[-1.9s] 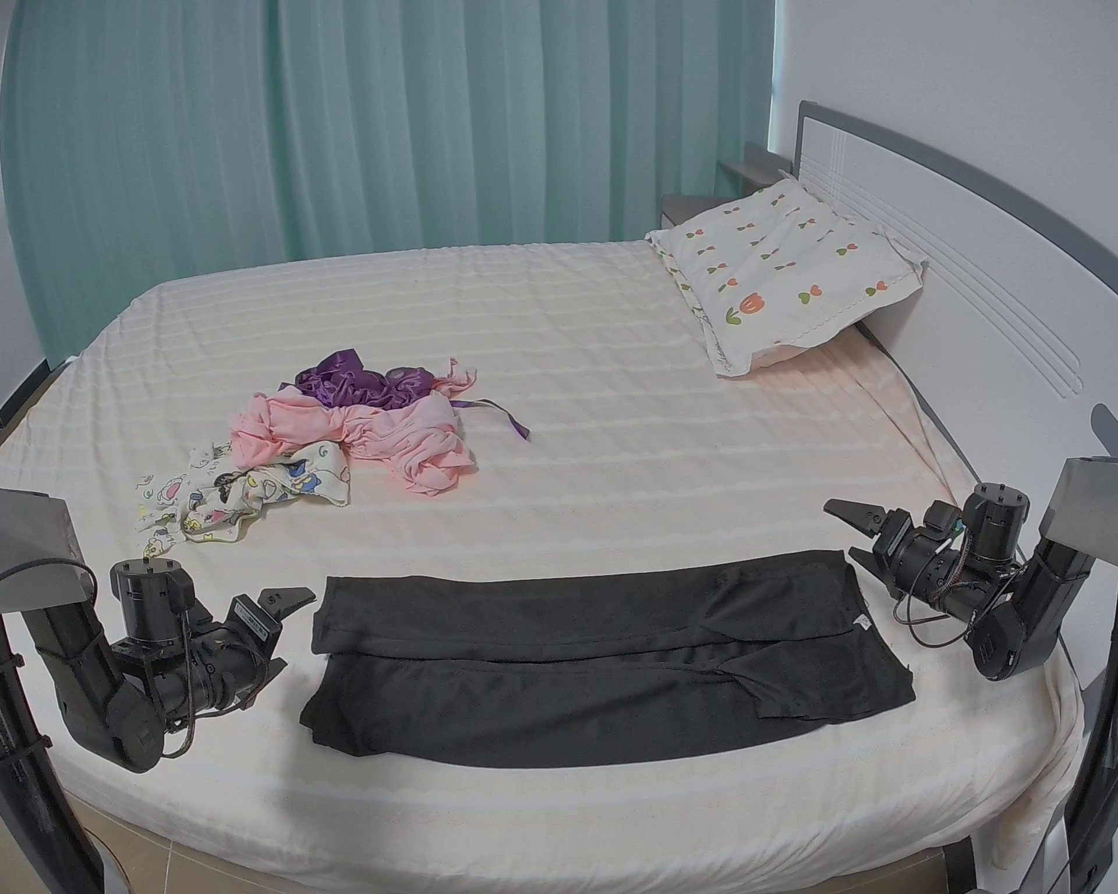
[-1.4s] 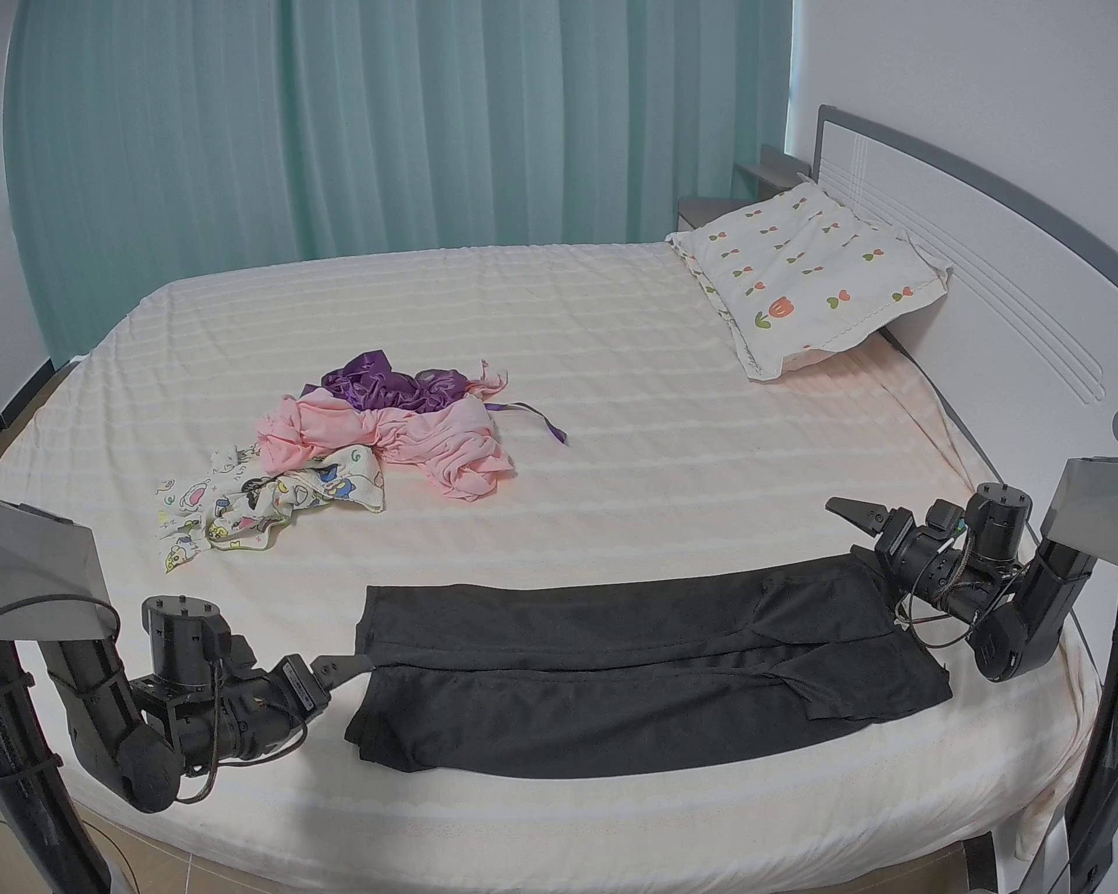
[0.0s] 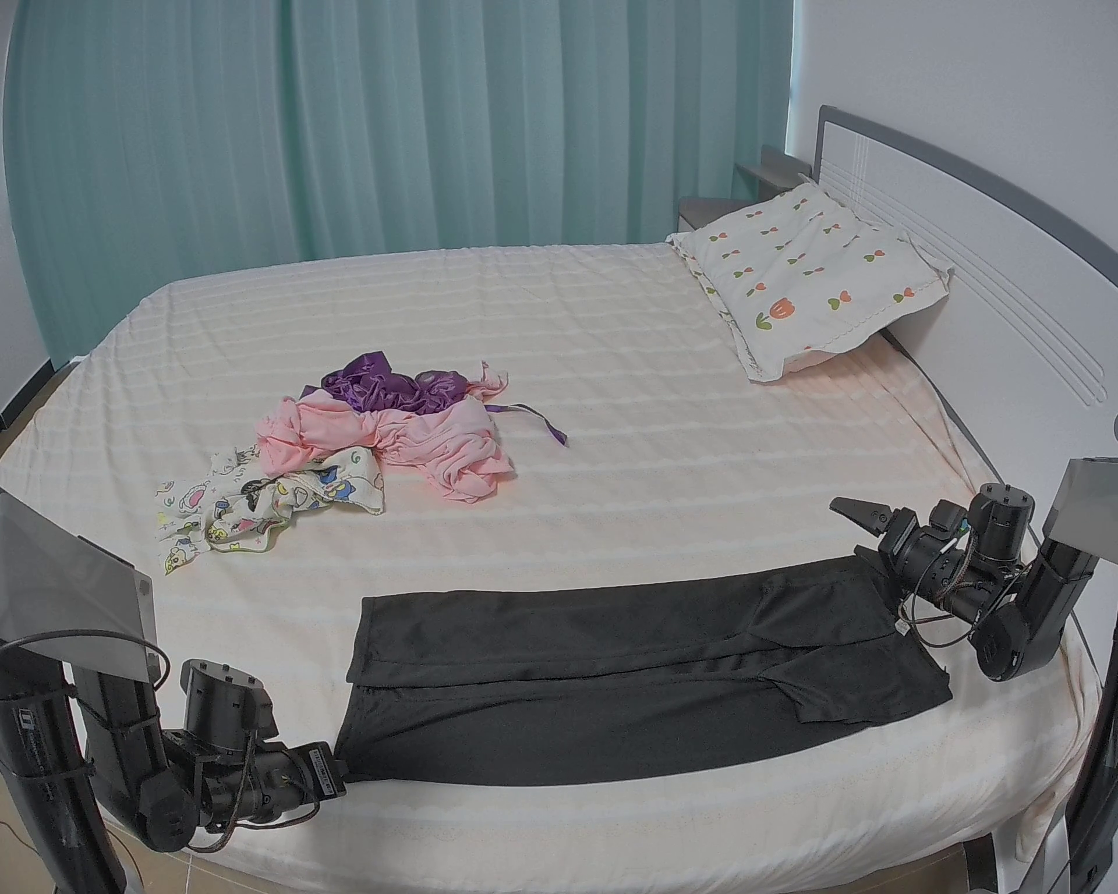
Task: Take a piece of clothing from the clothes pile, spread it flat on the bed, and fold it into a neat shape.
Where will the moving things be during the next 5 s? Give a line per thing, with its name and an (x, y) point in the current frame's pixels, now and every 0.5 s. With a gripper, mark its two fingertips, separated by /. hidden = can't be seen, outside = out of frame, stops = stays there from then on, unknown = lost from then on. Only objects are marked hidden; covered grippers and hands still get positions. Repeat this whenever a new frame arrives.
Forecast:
robot's left gripper: (336, 769)/(343, 768) (302, 724)/(368, 698) (333, 627)/(393, 585) (351, 610)/(409, 568) (372, 593)/(376, 591) (361, 582)/(364, 579) (345, 599)/(381, 569) (336, 646)/(380, 587) (334, 645)/(373, 583) stops
robot's right gripper: (835, 502)/(857, 548) (836, 502)/(858, 547) (835, 503)/(857, 548) (834, 506)/(856, 551) (834, 507)/(856, 552) (834, 508)/(856, 552) (836, 510)/(864, 547) (778, 547)/(817, 573) (739, 555)/(805, 560) (750, 568)/(776, 568) (765, 559)/(769, 559)

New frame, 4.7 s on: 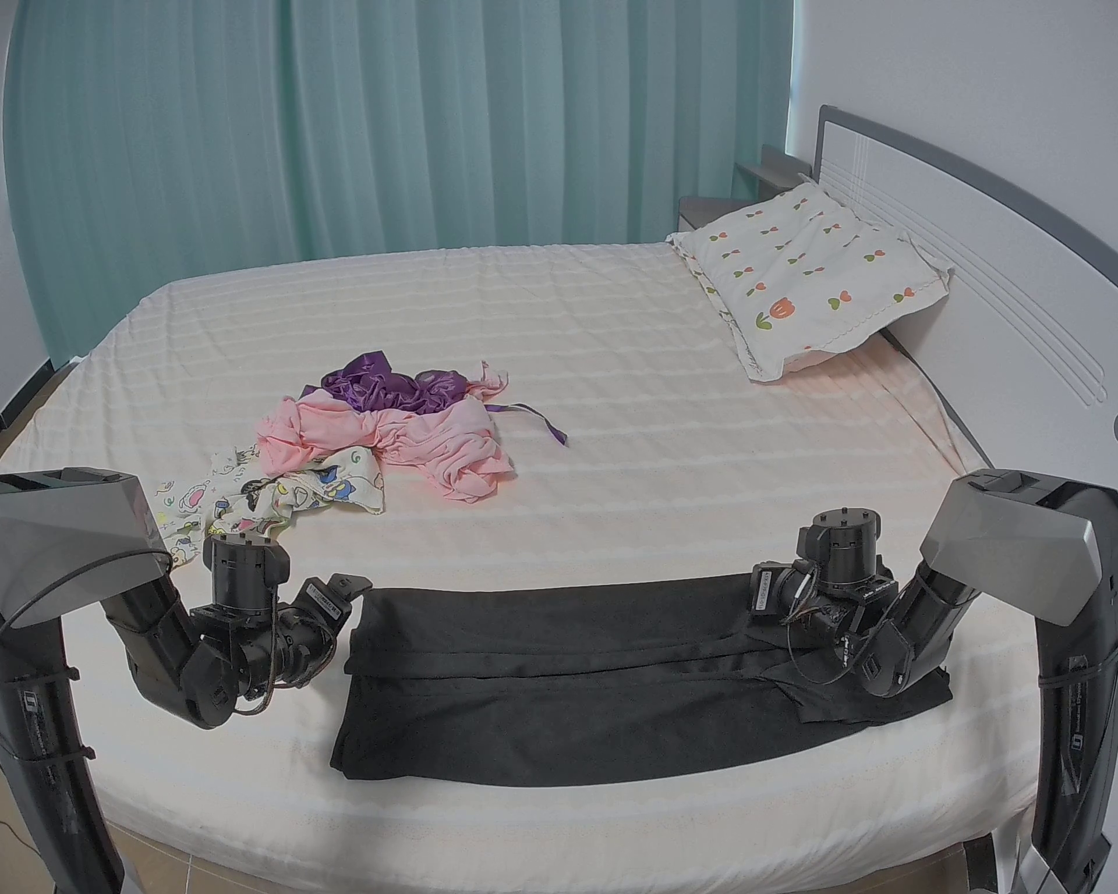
black trousers: (636, 674) (636, 674) (636, 674) (636, 674) (636, 674) (636, 674) (636, 674) (636, 674) (635, 666) (634, 651) (631, 629)
robot's right gripper: (765, 565)/(769, 565) (759, 555)/(763, 555) (748, 555)/(752, 555) (707, 550)/(779, 556) (781, 521)/(842, 541) (826, 548)/(876, 575) (850, 565)/(855, 569) (858, 559)/(861, 561) (844, 533)/(881, 568) (866, 543)/(903, 591) (832, 590)/(862, 652)

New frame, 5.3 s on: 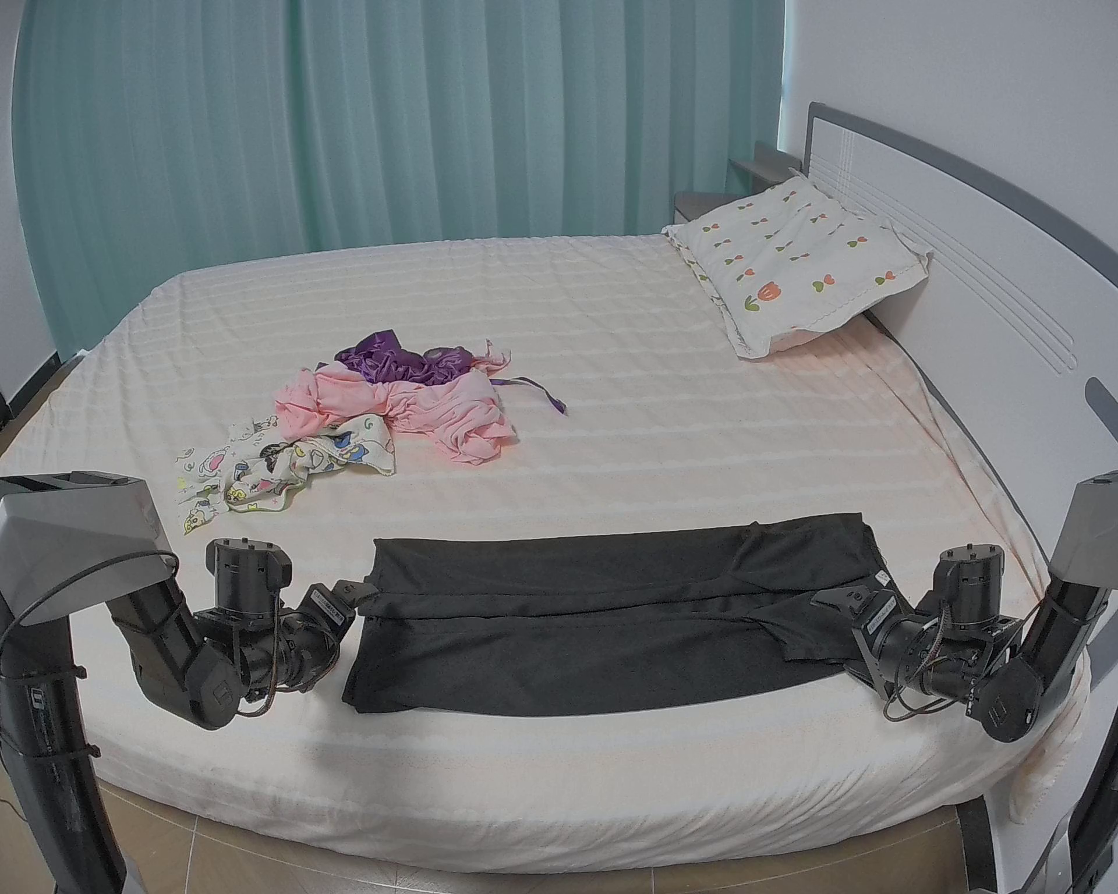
robot's right gripper: (818, 598)/(847, 661) (806, 606)/(838, 668) (827, 631)/(830, 637) (834, 641)/(835, 644) (841, 653)/(843, 656) (832, 626)/(873, 678) (859, 577)/(893, 632) (869, 589)/(881, 608) (879, 572)/(881, 574) (869, 562)/(888, 596) (884, 545)/(909, 598)

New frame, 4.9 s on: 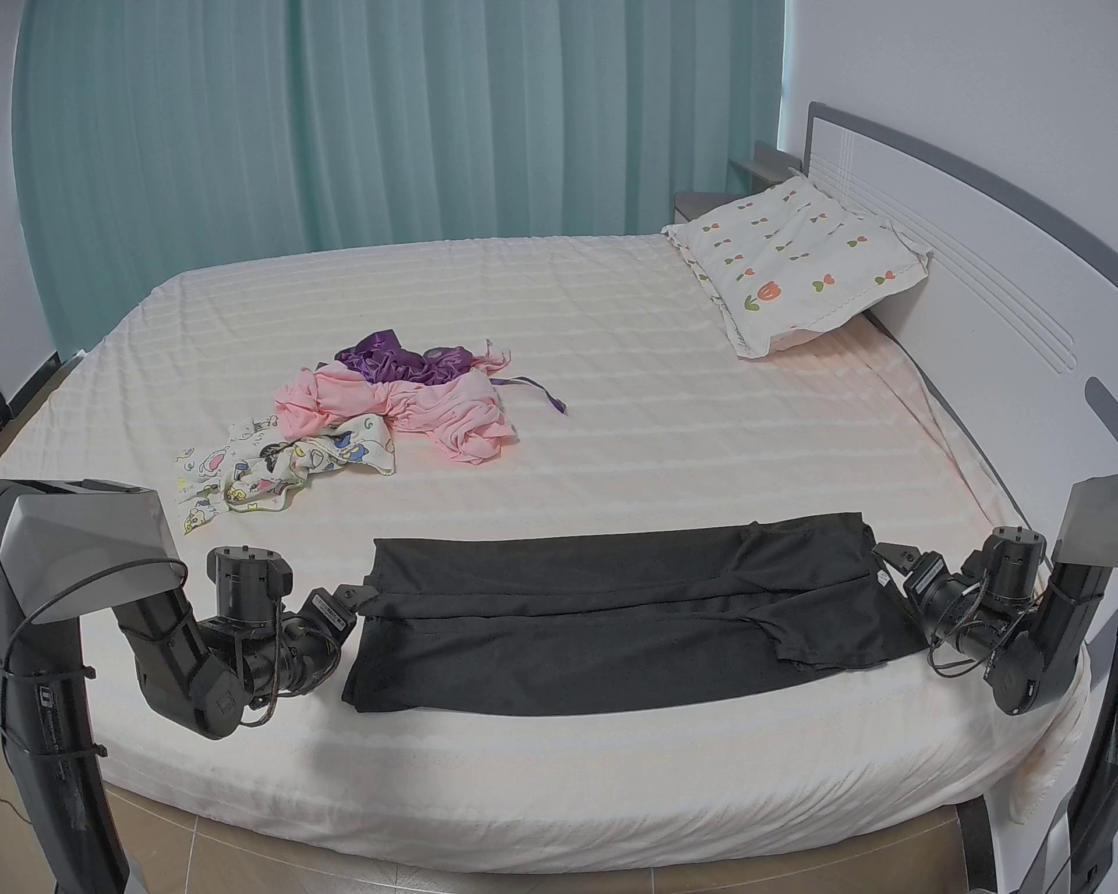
black trousers: (629, 616) (632, 642) (632, 655) (632, 657) (632, 657) (631, 657) (624, 658) (616, 660) (554, 663) (521, 664) (515, 663)
robot's left gripper: (336, 653)/(376, 595) (330, 646)/(375, 592) (328, 653)/(392, 624) (353, 659)/(423, 648) (366, 646)/(434, 634) (380, 649)/(424, 641) (380, 640)/(385, 639) (349, 622)/(354, 621) (280, 600)/(283, 598) (165, 580)/(168, 576) (240, 556)/(244, 552)

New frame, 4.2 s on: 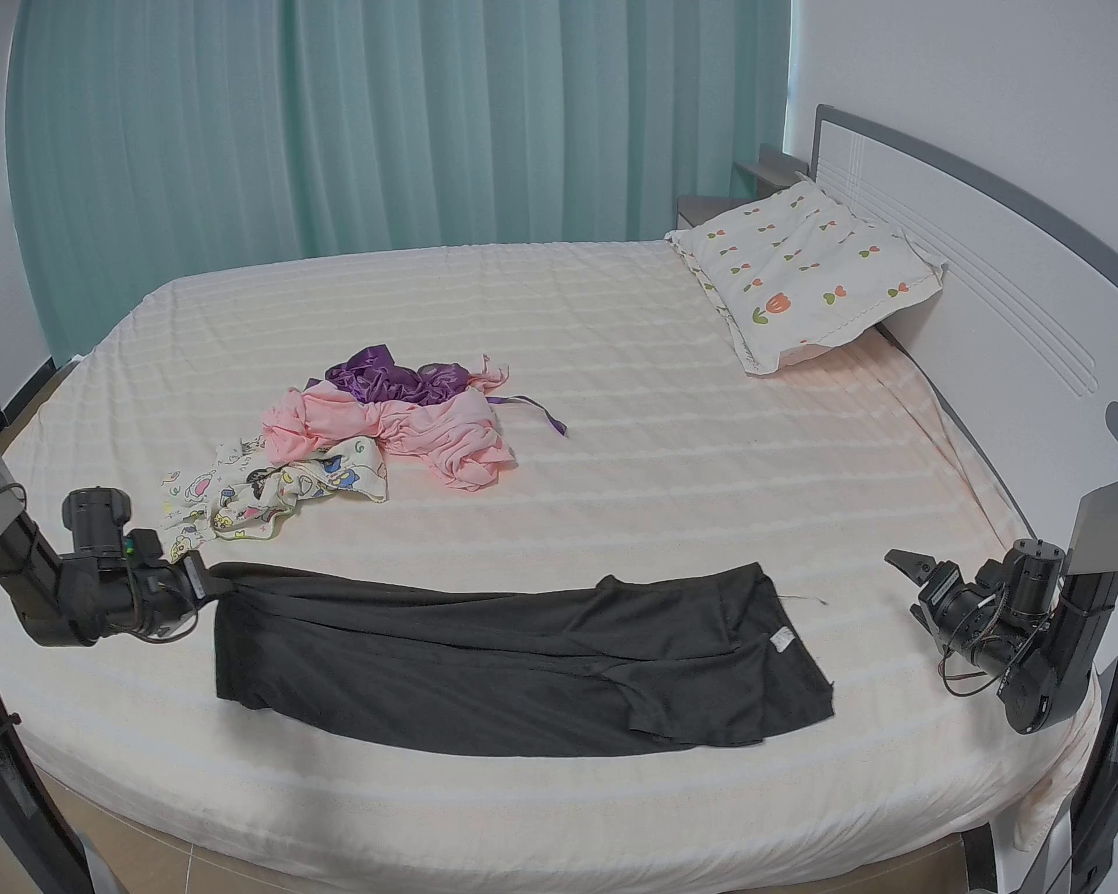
black trousers: (524, 665) (518, 664) (512, 662) (539, 661) (574, 661) (576, 667) (576, 669) (588, 655) (602, 639) (652, 631) (697, 632)
robot's left gripper: (230, 590)/(233, 587) (161, 567)/(164, 564) (315, 564)/(320, 561) (534, 561)/(541, 558) (629, 546)/(637, 542) (617, 559)/(715, 510) (563, 590)/(655, 533) (420, 659)/(486, 588) (395, 647)/(440, 565) (371, 650)/(410, 570) (370, 660)/(410, 582)
robot's right gripper: (892, 554)/(915, 606) (891, 555)/(914, 607) (891, 555)/(914, 607) (891, 556)/(914, 607) (890, 557)/(913, 608) (888, 559)/(912, 610) (887, 562)/(911, 613) (883, 564)/(908, 614) (876, 563)/(902, 612) (813, 588)/(862, 622) (717, 600)/(792, 622)

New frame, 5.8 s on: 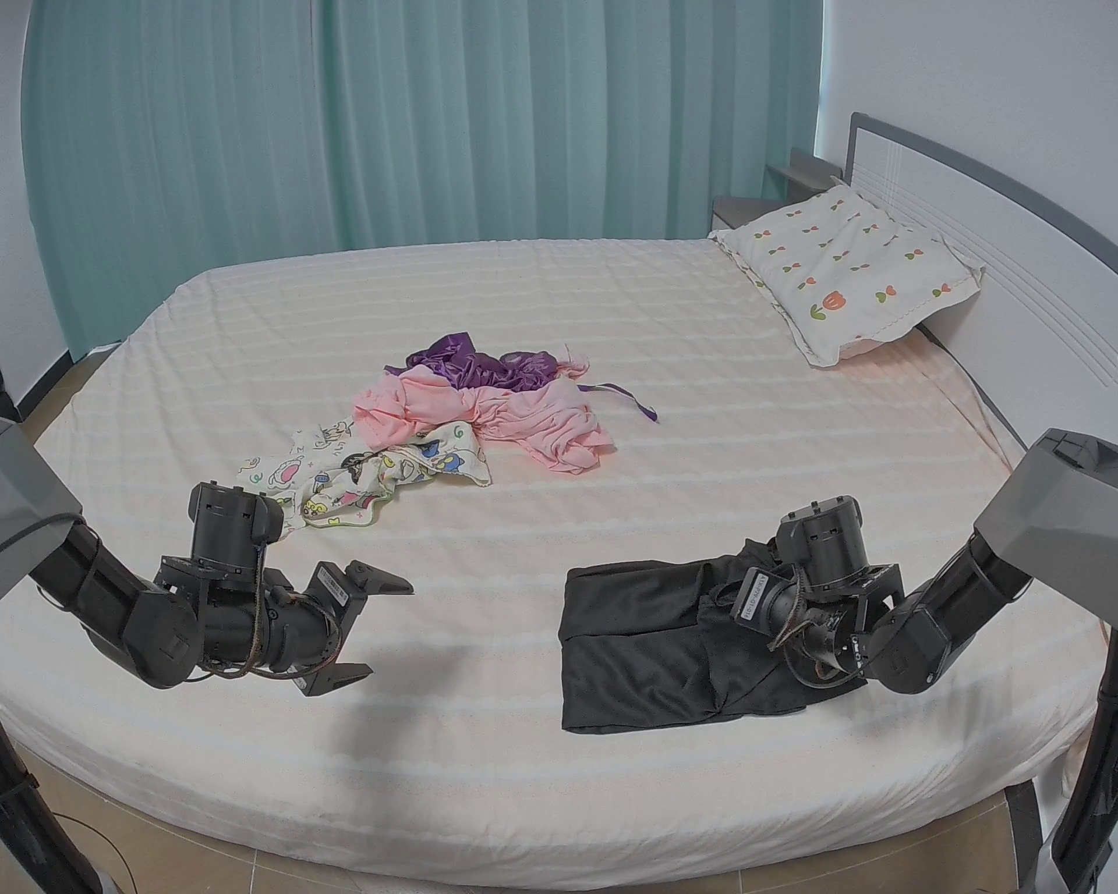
robot's left gripper: (371, 668)/(411, 590) (372, 668)/(412, 591) (372, 669)/(413, 592) (373, 672)/(413, 596) (373, 673)/(413, 596) (373, 673)/(414, 597) (374, 676)/(415, 600) (373, 677)/(416, 602) (374, 679)/(417, 606) (375, 684)/(418, 611) (380, 692)/(424, 620)
robot's right gripper: (752, 599)/(756, 600) (768, 601)/(772, 603) (706, 561)/(769, 612) (717, 585)/(747, 611) (755, 610)/(759, 613) (833, 641)/(836, 643) (873, 657)/(876, 659) (874, 659)/(907, 673) (845, 578)/(905, 611) (770, 551)/(834, 552) (737, 549)/(799, 539)

